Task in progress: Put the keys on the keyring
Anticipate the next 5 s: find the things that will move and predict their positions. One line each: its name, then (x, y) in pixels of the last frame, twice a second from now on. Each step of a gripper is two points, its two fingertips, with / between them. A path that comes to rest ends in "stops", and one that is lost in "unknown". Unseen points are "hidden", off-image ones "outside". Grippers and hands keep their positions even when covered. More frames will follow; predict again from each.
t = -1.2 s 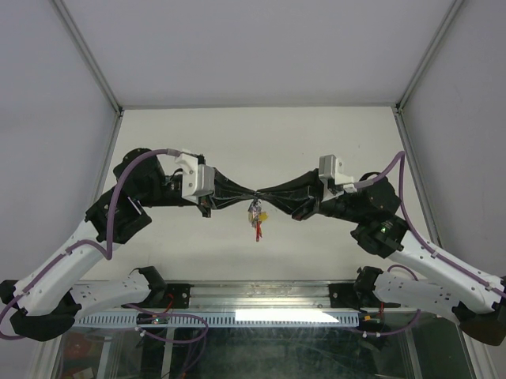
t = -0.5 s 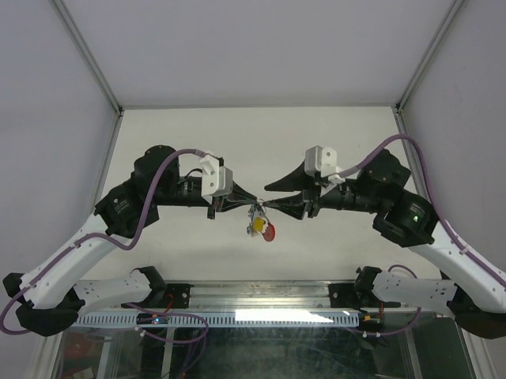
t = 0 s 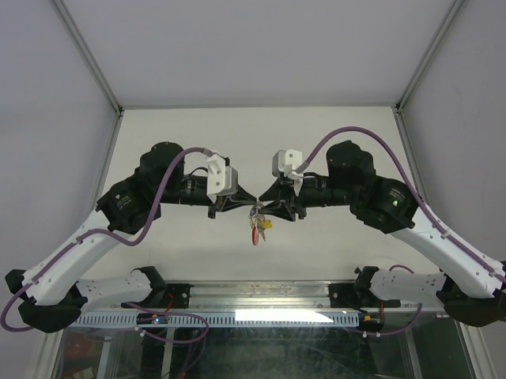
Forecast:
robot's left gripper: (257, 201)/(257, 202) (256, 204)/(256, 205) (256, 205)/(256, 206) (255, 205)/(255, 206) (255, 205)/(255, 206) (250, 192)/(250, 200) (252, 189)/(253, 197) (255, 190)/(255, 199) (258, 190)/(258, 199) stops
robot's right gripper: (258, 210)/(259, 200) (257, 207)/(257, 203) (256, 207)/(256, 205) (255, 207)/(255, 206) (255, 206)/(255, 206) (262, 203)/(262, 203) (261, 198)/(261, 198) (264, 194)/(264, 194) stops

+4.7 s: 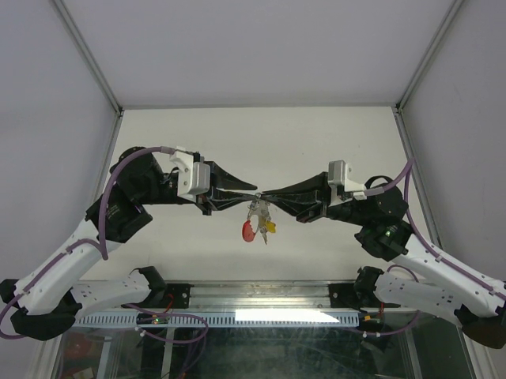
red-handled keyring with tagged keys: (258, 220) (259, 216) (261, 216) (268, 205) (276, 195) (270, 186) (253, 191) (248, 198) stops
robot's left gripper: (258, 189)/(258, 196) (262, 193)/(262, 195) (264, 193)/(264, 194) (272, 185)/(272, 186) (278, 175)/(278, 176) (270, 160)/(271, 160) (241, 172)/(242, 173) (217, 186)/(223, 186) (182, 166)/(205, 167) (148, 168)/(179, 167) (141, 190)/(172, 184)
robot's right gripper: (261, 193)/(261, 193) (260, 194)/(260, 194) (264, 195)/(264, 192) (280, 187)/(292, 165) (287, 161)/(307, 152) (311, 162)/(330, 166) (308, 167)/(331, 173) (310, 175)/(334, 183) (321, 175)/(349, 180) (341, 183)/(371, 183) (344, 194)/(374, 193)

